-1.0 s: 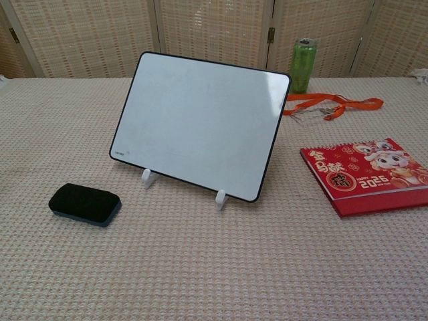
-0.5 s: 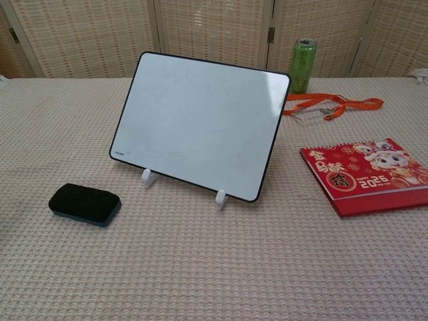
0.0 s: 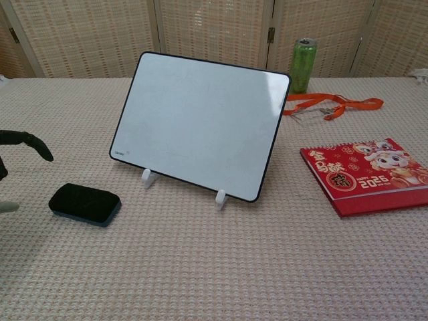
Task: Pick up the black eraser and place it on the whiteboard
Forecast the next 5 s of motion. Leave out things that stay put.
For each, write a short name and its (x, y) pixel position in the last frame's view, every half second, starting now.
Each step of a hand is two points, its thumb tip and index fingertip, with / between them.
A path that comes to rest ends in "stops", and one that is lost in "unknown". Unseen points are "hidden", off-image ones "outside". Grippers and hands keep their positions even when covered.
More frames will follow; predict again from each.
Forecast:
black eraser: (85, 205) (85, 205) (85, 205) (85, 202) (94, 167) (127, 115) (146, 112) (155, 116) stops
robot hand: (18, 206)/(51, 160) (54, 205)/(80, 168) (70, 213)/(94, 181) (73, 209)/(90, 186) (83, 177)/(95, 151) (121, 128)/(124, 100) (141, 125)/(143, 98) (150, 128)/(152, 102) (149, 127)/(152, 96) (127, 125)/(131, 81) (36, 153)/(39, 109)

